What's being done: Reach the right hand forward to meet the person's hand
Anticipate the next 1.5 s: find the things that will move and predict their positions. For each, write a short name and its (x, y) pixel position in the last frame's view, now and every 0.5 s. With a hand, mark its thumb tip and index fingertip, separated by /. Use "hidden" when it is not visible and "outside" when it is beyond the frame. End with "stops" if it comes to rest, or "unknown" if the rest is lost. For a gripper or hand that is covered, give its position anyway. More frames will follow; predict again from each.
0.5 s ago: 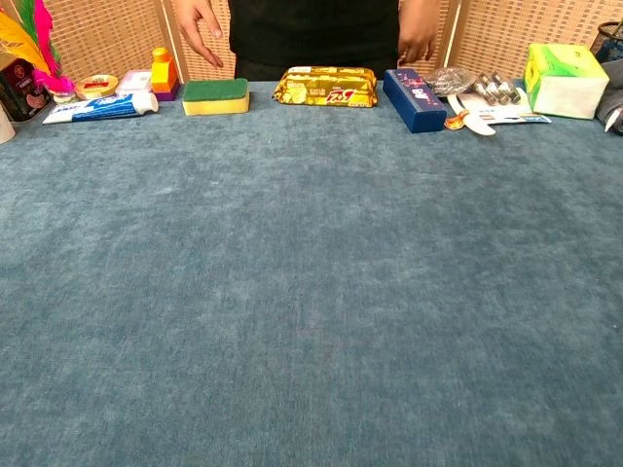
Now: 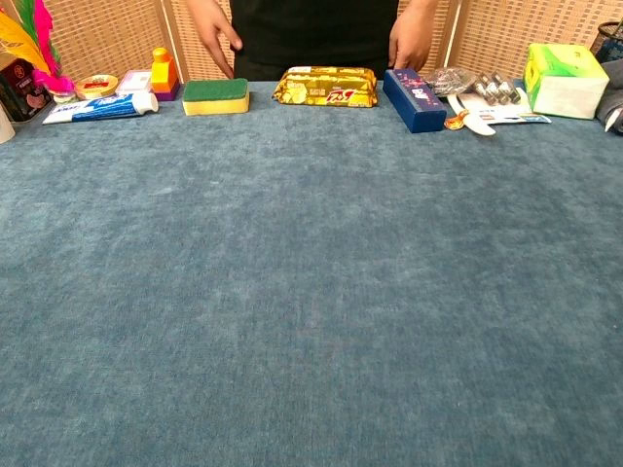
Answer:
human hand on the left: (239, 48)/(233, 78) (149, 19)/(143, 29) (501, 54)/(492, 71) outside
human hand on the right: (391, 66)/(397, 72) (402, 58)/(407, 69) (408, 42)/(408, 54) (413, 34)/(411, 46)
right robot hand: outside outside (559, 8)/(570, 64) (574, 2)/(514, 67)

